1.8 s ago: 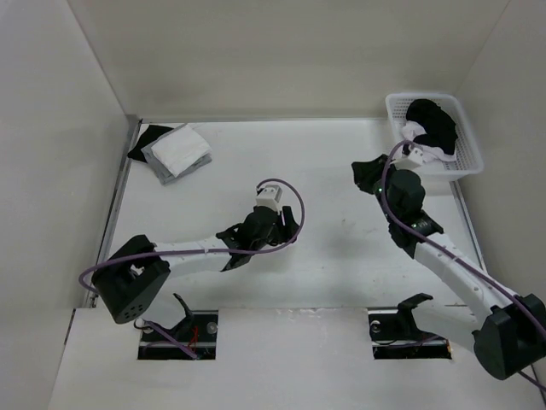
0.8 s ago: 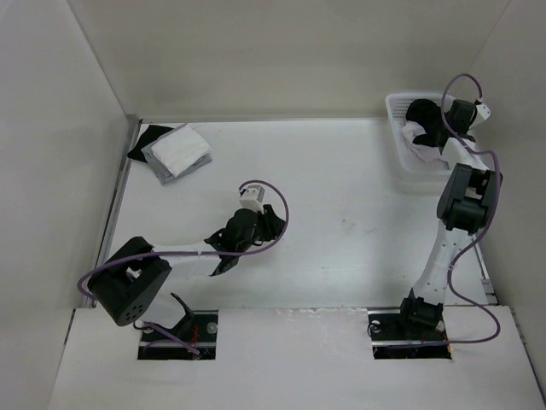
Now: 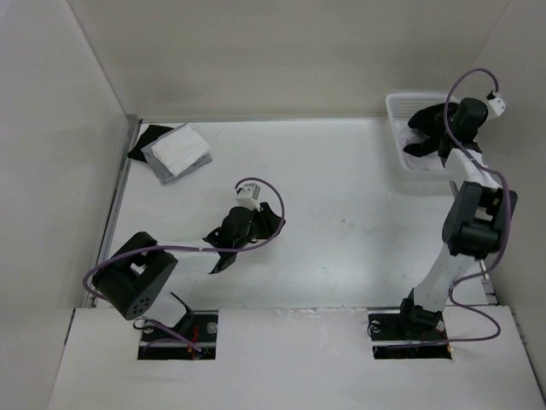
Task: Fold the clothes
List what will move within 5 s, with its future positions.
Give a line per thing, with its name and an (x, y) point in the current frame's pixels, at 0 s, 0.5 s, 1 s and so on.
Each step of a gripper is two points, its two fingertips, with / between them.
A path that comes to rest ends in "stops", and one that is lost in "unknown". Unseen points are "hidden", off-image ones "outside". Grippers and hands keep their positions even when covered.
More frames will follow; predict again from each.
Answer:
black tank top: (438, 128) (356, 185) (286, 234) (287, 234) (287, 234) (290, 230) (287, 224) (283, 219) (278, 214) (274, 209) (271, 201)
robot's left gripper: (276, 220)/(284, 220) (263, 212)/(271, 211) (226, 202)/(234, 198) (255, 238)/(263, 238) (286, 251)/(297, 255) (288, 261)/(293, 263) (253, 199)/(256, 199) (149, 181)/(151, 180) (207, 224)/(209, 223) (194, 218)/(196, 216) (199, 226)/(201, 223)
robot's right gripper: (446, 109)/(446, 109) (419, 73)/(419, 73) (314, 199)/(324, 202) (323, 237)/(331, 240) (324, 264)/(326, 265) (329, 247)/(329, 247) (341, 200)/(341, 200) (442, 153)/(442, 153) (319, 94)/(320, 95) (311, 202)/(312, 202) (315, 223)/(316, 224)

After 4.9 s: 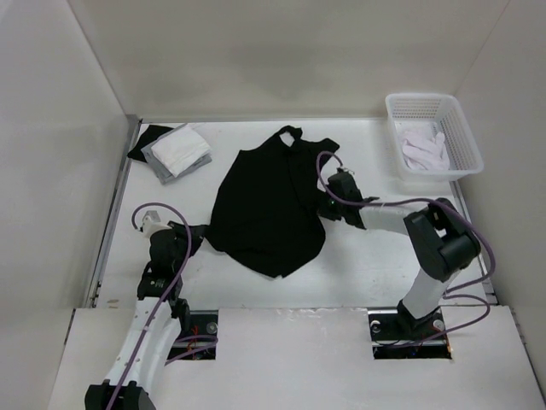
black tank top: (270, 202) (281, 191) (288, 184) (288, 184) (286, 186) (282, 193) (278, 200) stops
robot's left gripper: (200, 228)/(202, 226) (202, 238)/(207, 231) (234, 252)/(242, 249) (237, 249)/(243, 246) (232, 219)/(234, 218) (214, 203)/(216, 202) (207, 204)/(208, 202) (212, 221)/(214, 220) (219, 225)/(221, 224) stops
robot's right gripper: (316, 210)/(316, 210) (340, 177)/(347, 180) (335, 217)/(337, 218) (331, 220)/(334, 221) (330, 216)/(333, 218) (332, 218)/(334, 219) (328, 241)/(335, 242) (330, 190)/(337, 193) (315, 273)/(322, 274) (315, 280)/(320, 281) (319, 276)/(320, 276)

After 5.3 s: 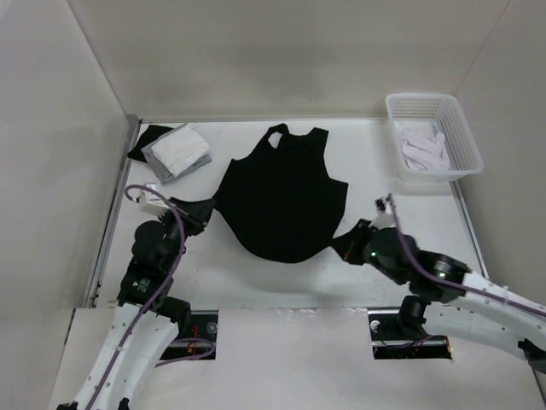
black tank top: (281, 194) (259, 205) (259, 200) (270, 148) (273, 121) (272, 204) (272, 203) (274, 179) stops
robot's left gripper: (212, 199)/(213, 199) (111, 155)/(112, 156) (163, 96)/(165, 94) (163, 73)/(165, 71) (181, 145)/(182, 143) (202, 233)/(203, 231) (199, 195)/(201, 193) (211, 130)/(218, 122) (207, 206)/(214, 198) (212, 207)/(214, 203) (213, 207)/(214, 205)
robot's right gripper: (329, 240)/(329, 240) (437, 126)/(437, 126) (366, 83)/(366, 83) (362, 30)/(362, 30) (360, 146)/(360, 146) (338, 272)/(338, 272) (346, 200)/(346, 200) (328, 126)/(334, 131) (331, 192)/(331, 192) (332, 203)/(338, 207) (335, 206)/(341, 210)

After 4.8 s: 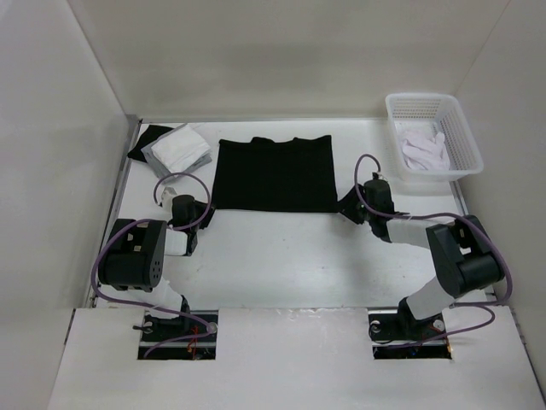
black tank top: (275, 175) (275, 175) (275, 175) (269, 202) (269, 217) (277, 219) (277, 218) (277, 226) (277, 232) stops
robot's left gripper: (213, 207)/(214, 205) (212, 206)/(213, 205) (211, 206)/(212, 204) (189, 179)/(190, 178) (181, 178)/(182, 177) (211, 174)/(212, 173) (198, 201)/(199, 200) (201, 227)/(202, 226) (194, 246)/(198, 241) (212, 227)/(216, 223) (221, 217)/(225, 214)
robot's right gripper: (334, 205)/(340, 210) (335, 207)/(341, 211) (335, 206)/(335, 206) (353, 192)/(353, 192) (362, 190)/(362, 190) (343, 168)/(343, 168) (350, 210)/(350, 210) (353, 234)/(353, 234) (346, 238)/(352, 243) (342, 233)/(349, 238) (347, 228)/(347, 228)

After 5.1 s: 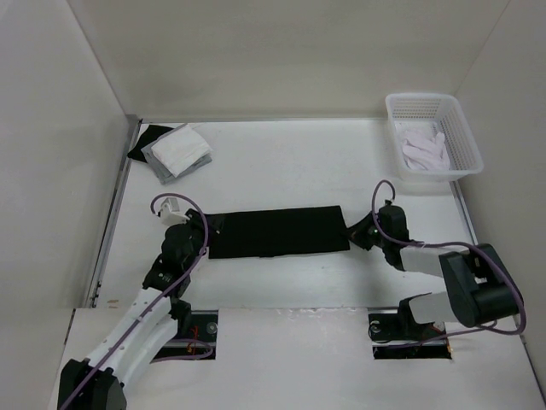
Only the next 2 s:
robot's left gripper: (218, 218)/(222, 214) (235, 219)/(239, 216) (221, 212)/(225, 209) (211, 210)/(215, 206) (223, 220)/(229, 216)
robot's right gripper: (342, 231)/(342, 231) (345, 201)/(345, 201) (269, 215)/(269, 215) (261, 228)/(263, 228) (322, 218)/(322, 218)

